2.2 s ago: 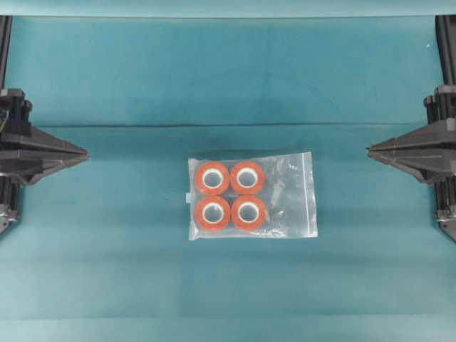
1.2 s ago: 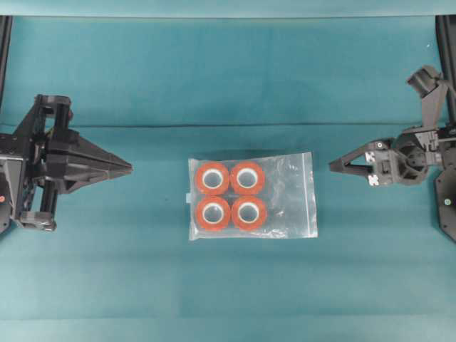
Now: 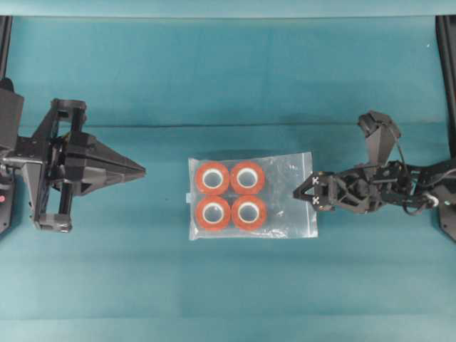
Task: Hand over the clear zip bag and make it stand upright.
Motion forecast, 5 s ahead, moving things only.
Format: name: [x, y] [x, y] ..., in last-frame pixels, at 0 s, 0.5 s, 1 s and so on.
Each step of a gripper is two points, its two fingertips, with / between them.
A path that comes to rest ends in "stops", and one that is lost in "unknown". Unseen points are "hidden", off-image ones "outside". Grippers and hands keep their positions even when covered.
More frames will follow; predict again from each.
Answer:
clear zip bag with orange tape rolls: [252, 197] [252, 197] [249, 196] [245, 195] [242, 194] [240, 186] [239, 178] [240, 171] [244, 169] [244, 176] [243, 180]
left gripper: [145, 170]/[145, 174] [145, 169]/[145, 172] [145, 169]/[145, 172] [144, 168]/[144, 172] [144, 168]/[144, 172] [136, 160]/[136, 163] [128, 152]/[128, 155] [120, 146]/[120, 149] [115, 145]/[115, 149] [128, 151]/[128, 155] [144, 156]/[144, 160]
right gripper: [294, 192]/[294, 195] [283, 191]/[284, 194] [278, 189]/[279, 192] [274, 187]/[275, 190] [269, 185]/[271, 188] [260, 172]/[261, 176] [252, 159]/[251, 163] [248, 152]/[247, 156] [250, 152]/[250, 157] [251, 158]/[250, 163] [250, 162]/[249, 166]

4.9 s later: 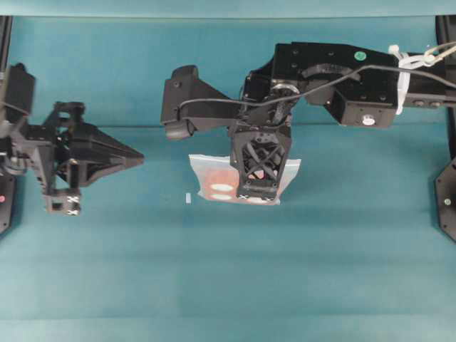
left gripper: [143, 157]/[143, 160] [147, 155]/[147, 159] [156, 157]/[157, 172] [162, 156]/[164, 189] [178, 160]/[180, 193] [202, 164]/[204, 197] [222, 170]/[225, 202] [230, 174]/[232, 201] [235, 178]/[237, 199] [240, 182]/[242, 197] [242, 185]/[243, 198]

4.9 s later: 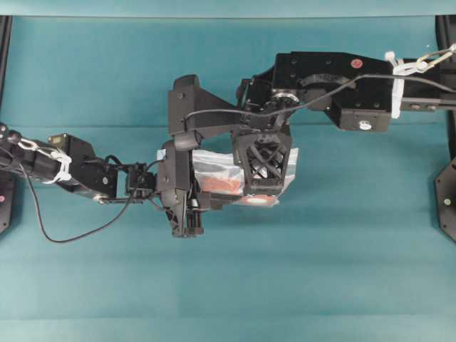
right gripper: [252, 158]/[252, 162] [253, 161]/[252, 167] [255, 143]/[240, 175] [264, 151]/[259, 189] [276, 156]/[278, 199] [293, 143]/[294, 186] [295, 120]/[293, 162] [303, 108]/[299, 148] [304, 99]/[299, 140] stops

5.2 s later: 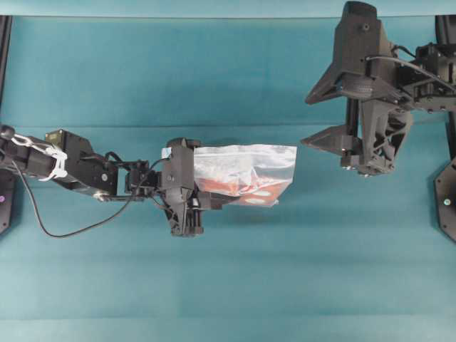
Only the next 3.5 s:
right gripper: [306, 101]/[301, 141] [305, 101]/[299, 142] [304, 105]/[299, 145] [304, 105]/[299, 145] [303, 105]/[298, 146] [305, 108]/[299, 148] [306, 114]/[302, 155] [307, 117]/[303, 158]

